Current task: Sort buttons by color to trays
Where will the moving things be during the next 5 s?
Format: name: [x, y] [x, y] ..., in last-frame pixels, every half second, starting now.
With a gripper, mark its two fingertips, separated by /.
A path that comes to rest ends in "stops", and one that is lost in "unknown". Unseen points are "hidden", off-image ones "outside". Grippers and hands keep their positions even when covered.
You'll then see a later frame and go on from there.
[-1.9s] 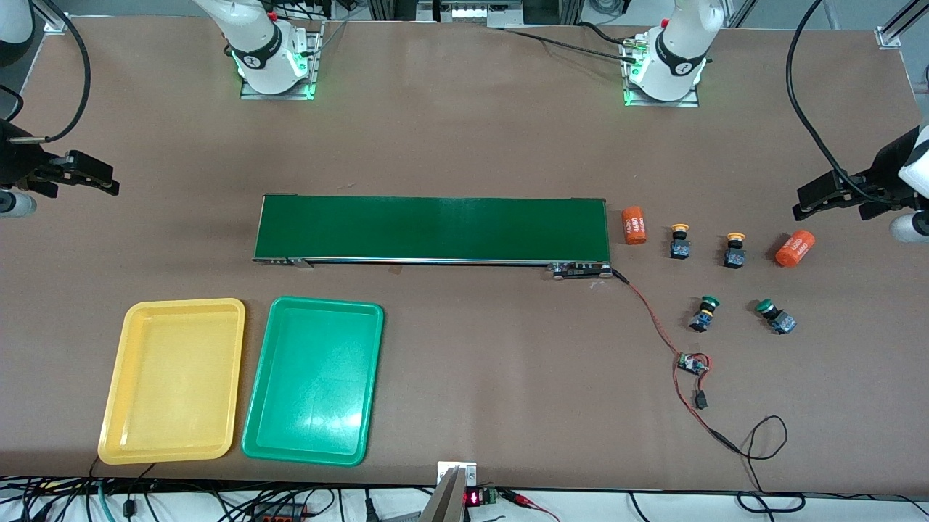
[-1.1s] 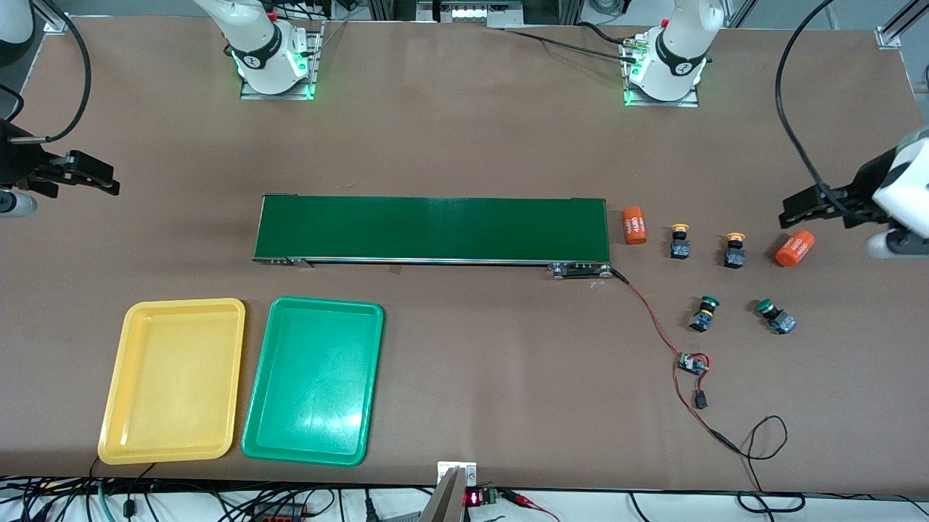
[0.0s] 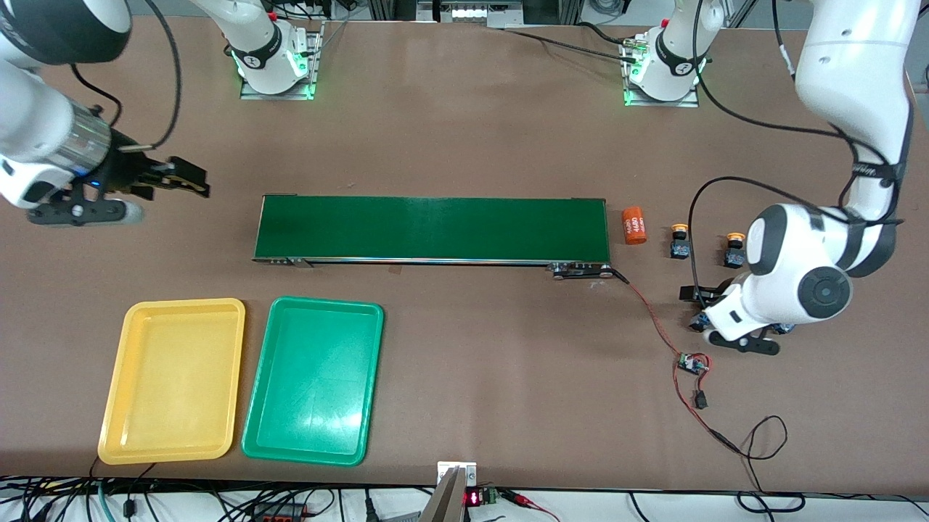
green-capped push button: [704, 313] [704, 313] [703, 313] [697, 307] [682, 291] hidden hidden hidden hidden [568, 226] [560, 226]
robot's left gripper: [687, 297]/[728, 303] [683, 309]/[719, 326] [682, 310]/[716, 327] [691, 316]/[703, 324] [667, 288]/[680, 295] [608, 236]/[621, 241] [575, 226]/[588, 231] [561, 230]/[578, 237] [638, 261]/[677, 264] [692, 279]/[731, 277] [756, 310]/[795, 303]
robot's right gripper: [150, 195]/[202, 193] [225, 218]/[274, 215] [247, 218]/[296, 218] [235, 210]/[284, 213] [202, 205]/[251, 218] [190, 208]/[239, 222] [253, 203]/[303, 209] [280, 231]/[328, 234] [303, 231]/[349, 233] [309, 229]/[354, 231] [315, 226]/[359, 229]

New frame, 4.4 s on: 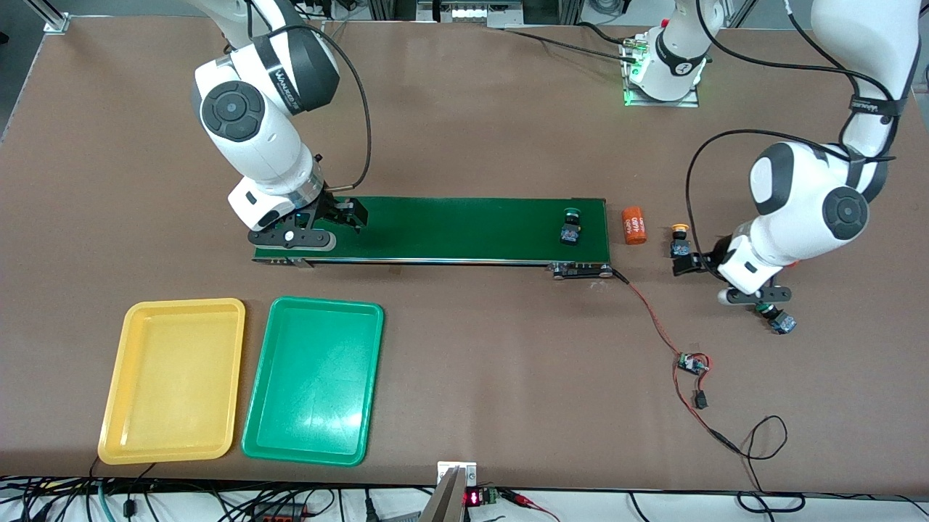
green-capped push button: [570, 226] [562, 226] [553, 226] [545, 226] [536, 226] [528, 226] [519, 226] [511, 226] [503, 226] [495, 226] [488, 226]
robot's left gripper: [676, 272]/[714, 271] [742, 301]/[782, 296] [777, 329]/[813, 319] [772, 332]/[806, 322] [770, 338]/[802, 328] [773, 338]/[792, 332] [771, 337]/[791, 331] [771, 337]/[792, 331] [768, 331]/[787, 323] [766, 327]/[781, 320] [761, 321]/[777, 318]
robot's right gripper: [308, 229]/[354, 231] [313, 228]/[357, 231] [333, 202]/[375, 205] [352, 191]/[393, 194] [360, 200]/[400, 203] [368, 203]/[408, 206] [374, 213]/[414, 216] [369, 214]/[409, 216] [371, 217]/[411, 219] [378, 219]/[418, 223] [388, 220]/[427, 223]

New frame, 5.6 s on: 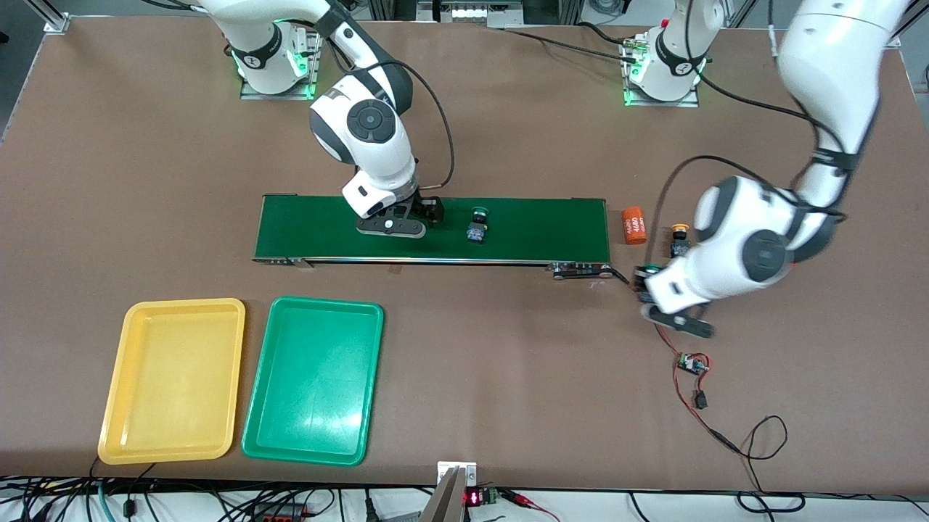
green-capped push button: [478, 226] [469, 226] [460, 226] [453, 226] [445, 226] [437, 226] [429, 226] [424, 227] [413, 233] [344, 275] [297, 303]
green-capped push button: [652, 281] hidden hidden hidden [556, 225] [550, 225] [542, 225] [535, 225] [529, 225] [520, 225] [513, 225]
orange cylinder: [634, 225] hidden [634, 225] [634, 225] [634, 225] [634, 225] [634, 225] [634, 225] [634, 225] [636, 226] [648, 239]
robot's left gripper: [635, 287]/[652, 293] [576, 250]/[593, 256] [560, 229]/[577, 235] [555, 225]/[580, 233] [572, 230]/[611, 237] [637, 245]/[675, 248] [632, 234]/[669, 237] [624, 229]/[659, 232] [617, 228]/[651, 231] [622, 225]/[641, 227] [635, 236]/[654, 239]
robot's right gripper: [389, 221]/[429, 225] [387, 222]/[427, 226] [383, 227]/[423, 229] [382, 229]/[422, 231] [385, 232]/[425, 233] [400, 233]/[439, 233] [406, 234]/[444, 234] [414, 237]/[434, 237] [398, 240]/[415, 242] [334, 282]/[353, 284] [285, 313]/[304, 314]

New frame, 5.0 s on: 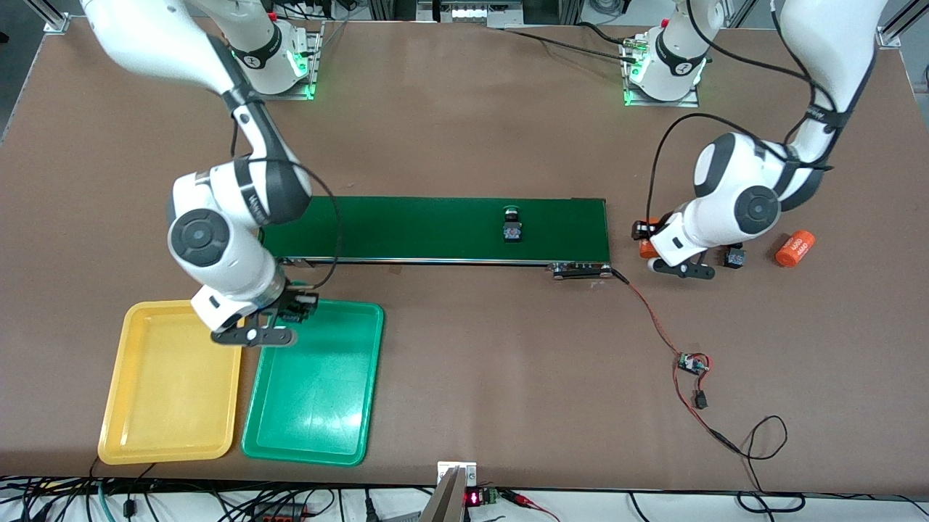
green-capped push button: [295, 304] [298, 334] [301, 343] stops
green-capped push button: [512, 225] [504, 225] [496, 225] [488, 225] [479, 225] [471, 225] [462, 225] [454, 225] [446, 225] [439, 225] [430, 225]
orange cylinder: [649, 239] hidden [576, 220] [574, 227] [571, 226] [567, 228] [561, 229] [553, 228] [545, 228] [537, 228] [529, 228]
robot's left gripper: [636, 237]/[655, 240] [610, 225]/[627, 239] [575, 210]/[581, 230] [576, 218]/[578, 238] [571, 215]/[571, 235] [571, 215]/[571, 236] [579, 212]/[579, 251] [664, 259]/[676, 299] [689, 265]/[722, 294] [677, 257]/[714, 270] [662, 248]/[697, 258]
robot's right gripper: [283, 316]/[303, 316] [287, 346]/[305, 346] [291, 353]/[308, 353] [284, 353]/[314, 352] [282, 355]/[317, 354] [275, 335]/[316, 334] [258, 296]/[303, 297] [284, 260]/[329, 263] [314, 228]/[358, 232] [323, 205]/[365, 208] [347, 198]/[387, 203]

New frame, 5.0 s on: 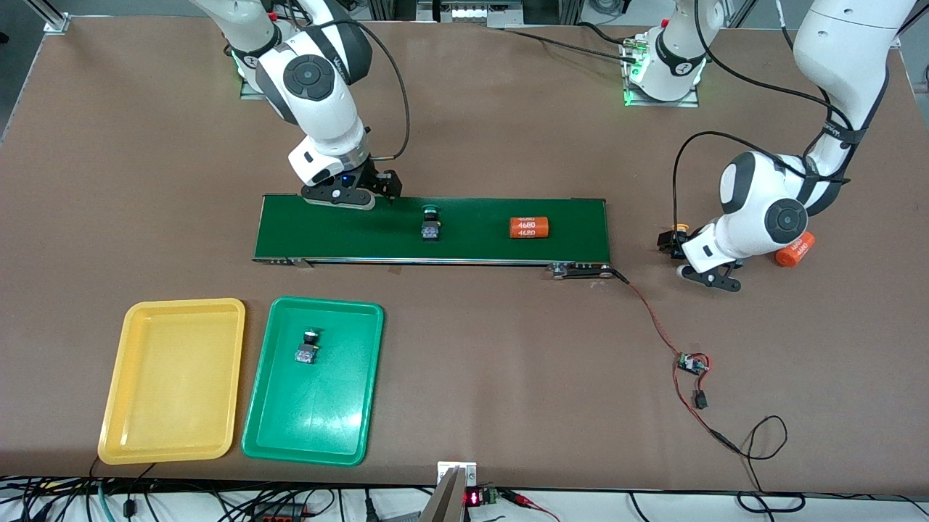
green-capped push button: [430, 225] [422, 225] [415, 225] [407, 225] [399, 225] [391, 226] [382, 227] [362, 257] [331, 300] [336, 334] [335, 352]
orange cylinder: [528, 228] [520, 228] [513, 228] [505, 228] [498, 226] [490, 226] [482, 226] [473, 226] [466, 226] [458, 226] [450, 226]
yellow-capped push button: [679, 241] [679, 241] [679, 241] hidden hidden hidden hidden [565, 220] [556, 220] [549, 220] [540, 220]
robot's left gripper: [662, 248]/[696, 258] [658, 236]/[691, 246] [666, 232]/[680, 236] [659, 238]/[671, 243] [609, 234]/[622, 239] [569, 214]/[583, 217] [565, 212]/[578, 216] [576, 230]/[613, 236] [668, 258]/[707, 257] [766, 265]/[806, 268] [795, 257]/[832, 273]
robot's right gripper: [348, 198]/[388, 203] [363, 203]/[402, 208] [376, 207]/[414, 211] [375, 213]/[413, 214] [374, 214]/[412, 215] [374, 218]/[407, 219] [376, 228]/[392, 228] [356, 252]/[373, 253] [323, 296]/[341, 296] [332, 328]/[349, 328] [330, 347]/[346, 346]

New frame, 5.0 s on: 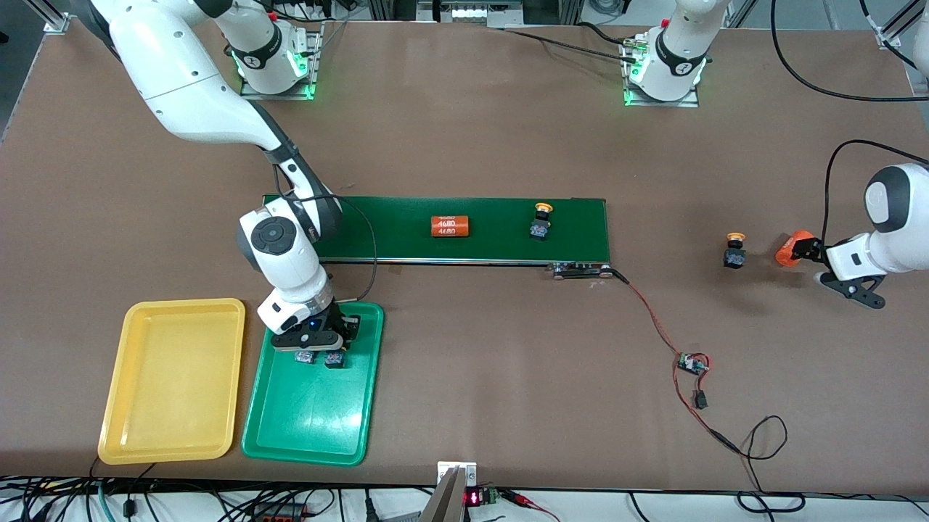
orange cylinder: [450, 226] [443, 226] [434, 226] [426, 226] [419, 226] [412, 225] [403, 225] [396, 225] [388, 225] [379, 225] [374, 225]
yellow-capped push button: [540, 220] [534, 220] [526, 220] [519, 220] [511, 220] [503, 220] [495, 220] [487, 220] [480, 220] [472, 219] [467, 219]
orange cylinder: [794, 248] [794, 248] [794, 248] [751, 258] [702, 264] [616, 241] [586, 226] [579, 229] [572, 229] [566, 229] [562, 229]
robot's left gripper: [795, 257]/[832, 274] [788, 243]/[820, 264] [782, 242]/[802, 258] [774, 265]/[789, 280] [693, 255]/[702, 275] [610, 232]/[612, 253] [584, 213]/[581, 234] [579, 221]/[575, 241] [584, 220]/[579, 252] [670, 252]/[675, 293] [719, 262]/[747, 297]
robot's right gripper: [330, 347]/[346, 347] [322, 347]/[354, 345] [317, 349]/[357, 348] [291, 328]/[335, 330] [297, 278]/[344, 282] [298, 243]/[345, 247] [335, 207]/[379, 212] [336, 204]/[380, 208] [334, 207]/[378, 212] [360, 209]/[402, 213] [390, 213]/[431, 215]

